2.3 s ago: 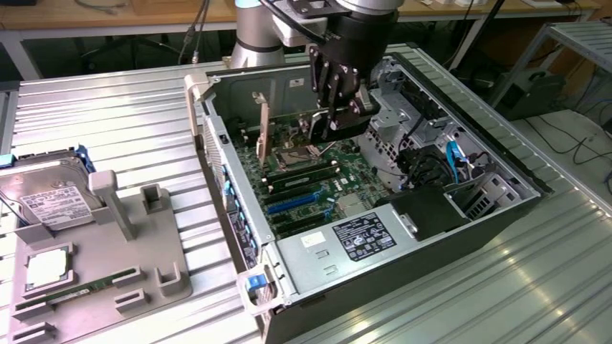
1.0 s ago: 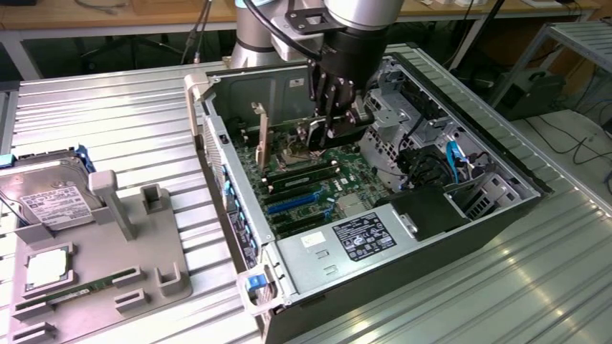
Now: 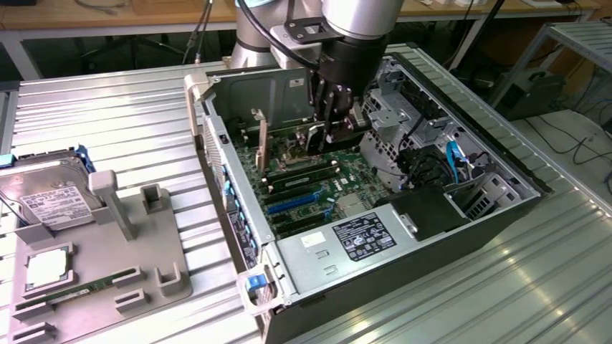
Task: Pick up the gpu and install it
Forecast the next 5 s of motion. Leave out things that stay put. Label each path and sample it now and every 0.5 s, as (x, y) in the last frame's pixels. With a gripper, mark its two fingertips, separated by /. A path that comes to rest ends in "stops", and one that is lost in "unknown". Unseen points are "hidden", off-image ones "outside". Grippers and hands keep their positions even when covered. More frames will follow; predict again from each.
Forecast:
graphics card with metal bracket: (313, 140) (312, 142) (312, 144) (311, 145) (311, 146) (310, 148) (310, 149) (309, 150) stops
gripper: (320, 138)/(326, 147) (320, 140)/(326, 149) (320, 143)/(326, 152) (320, 145)/(325, 154) (319, 146)/(324, 155) (319, 147)/(324, 156) (318, 148)/(324, 157) (318, 149)/(323, 158) stops

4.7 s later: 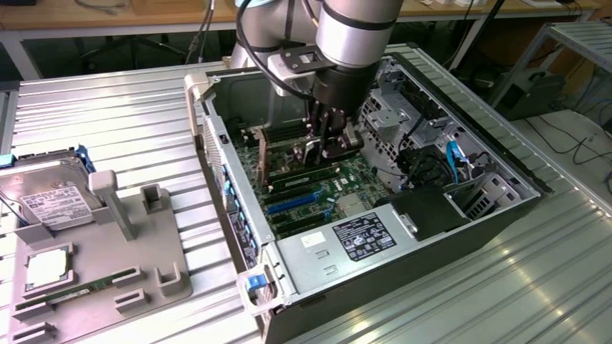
graphics card with metal bracket: (309, 153) (308, 155) (308, 156) (307, 158) (307, 159) (306, 164) (302, 173) (300, 179) (299, 183) (298, 185) (296, 187)
gripper: (317, 152)/(323, 161) (317, 153)/(322, 162) (317, 154)/(322, 163) (316, 155)/(322, 164) (316, 156)/(321, 165) (314, 162)/(319, 171) (308, 169)/(312, 179) (308, 178)/(313, 187) (308, 179)/(312, 189) stops

